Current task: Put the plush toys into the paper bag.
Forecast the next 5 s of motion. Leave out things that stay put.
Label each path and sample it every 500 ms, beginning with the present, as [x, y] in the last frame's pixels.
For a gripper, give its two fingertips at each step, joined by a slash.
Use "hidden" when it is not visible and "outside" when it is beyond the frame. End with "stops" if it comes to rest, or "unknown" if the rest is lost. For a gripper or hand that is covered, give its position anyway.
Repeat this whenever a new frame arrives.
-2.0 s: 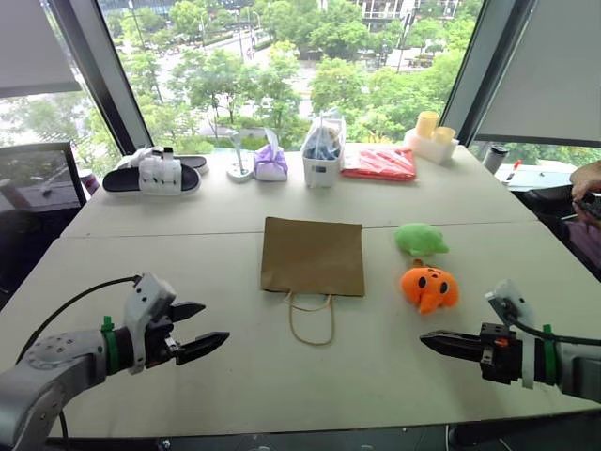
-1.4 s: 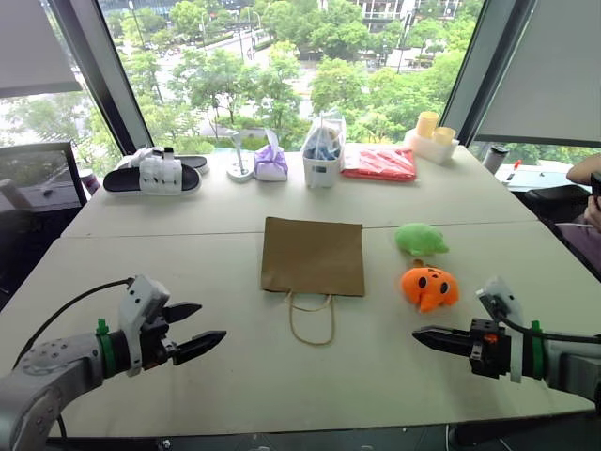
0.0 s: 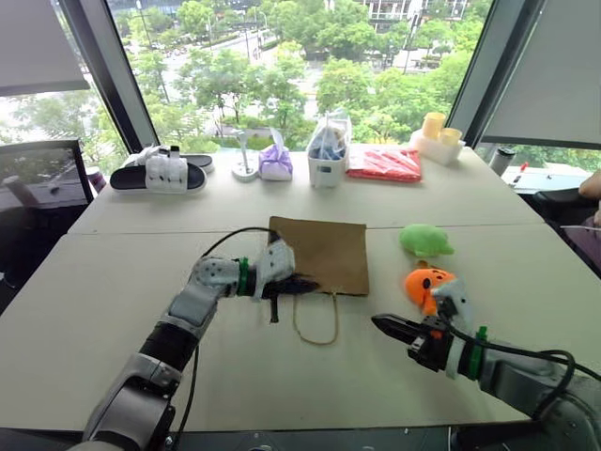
brown paper bag: [317, 256] [316, 252] [320, 271] [320, 271] [316, 273] [309, 270] [308, 271] [307, 267] stops
orange plush toy: [432, 288] [421, 282] [419, 282] [418, 282] [419, 281] [418, 281] [419, 282] [418, 282] [413, 274] [412, 258] [352, 268]
green plush toy: [425, 241] [409, 236] stops
left gripper: [320, 287]/[315, 282] [353, 241]/[350, 238] [347, 252]/[344, 249] [351, 262]/[348, 259] [357, 238]/[354, 235] [367, 223]/[364, 219] [355, 224]/[352, 221] [346, 228]/[343, 226] [343, 229]/[340, 226] [341, 225]/[338, 222] [352, 218]/[349, 216]
right gripper: [371, 319]/[375, 316] [329, 286]/[332, 283] [360, 299]/[363, 296] [341, 293]/[345, 289] [308, 287]/[312, 283] [304, 280]/[309, 276] [331, 279]/[343, 272] [392, 273]/[424, 261] [402, 277]/[426, 267] [403, 257]/[426, 252] [341, 272]/[359, 258]

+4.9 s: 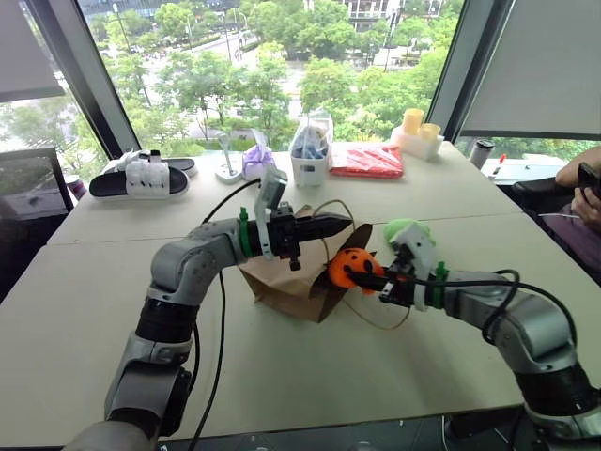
brown paper bag: [307, 265] [309, 267] [308, 266] [310, 266] [309, 262] [309, 259] [307, 259] [308, 255] [309, 255] [311, 255] [314, 252]
orange plush toy: [356, 269] [335, 263] [321, 264] [320, 265] [315, 259] [312, 255] hidden hidden hidden hidden hidden
green plush toy: [409, 236] [409, 236] [407, 234] [405, 235] [407, 239] [377, 248] [339, 256] [335, 254] [337, 255] [338, 257] [335, 248]
left gripper: [352, 221]/[349, 218] [349, 208]/[346, 206] [345, 204]/[342, 202] [341, 211]/[338, 209] [336, 197]/[333, 195] [335, 188]/[332, 186] [336, 184]/[333, 182] [320, 168]/[317, 166] [319, 169]/[316, 167] [317, 170]/[314, 169] [309, 169]/[306, 167]
right gripper: [345, 272]/[363, 259] [326, 276]/[342, 253] [384, 232]/[412, 220] [396, 230]/[415, 217] [401, 234]/[419, 224] [374, 243]/[391, 237] [322, 258]/[334, 238] [345, 245]/[372, 225] [403, 267]/[430, 261] [408, 279]/[411, 277] [411, 231]/[415, 229]

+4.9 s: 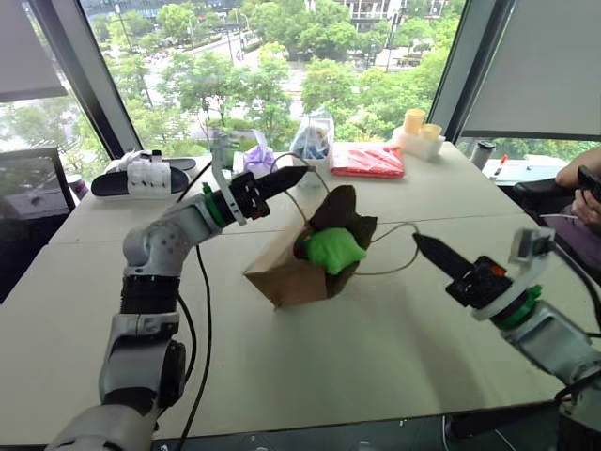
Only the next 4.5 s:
brown paper bag: [312, 252] [324, 254] [337, 255] [339, 256] [340, 256] [344, 256] [354, 249] [366, 241] [374, 245] [369, 260]
green plush toy: [334, 249] [338, 246] [342, 244] [343, 243] [344, 243] [346, 240] [357, 226] [369, 210] [380, 216] [379, 236]
left gripper: [309, 168]/[306, 166] [311, 172]/[308, 170] [312, 175]/[310, 173] [287, 208]/[274, 201] [297, 271]/[281, 248] [329, 279]/[311, 249] [337, 263]/[324, 245] [337, 245]/[332, 242] [333, 249]/[327, 237] [325, 266]/[318, 242]
right gripper: [412, 235]/[416, 233] [408, 214]/[411, 213] [403, 194]/[407, 192] [389, 233]/[393, 231] [353, 273]/[356, 270] [333, 274]/[337, 271] [330, 290]/[334, 287] [330, 311]/[333, 308] [344, 336]/[348, 332] [356, 349]/[359, 345]

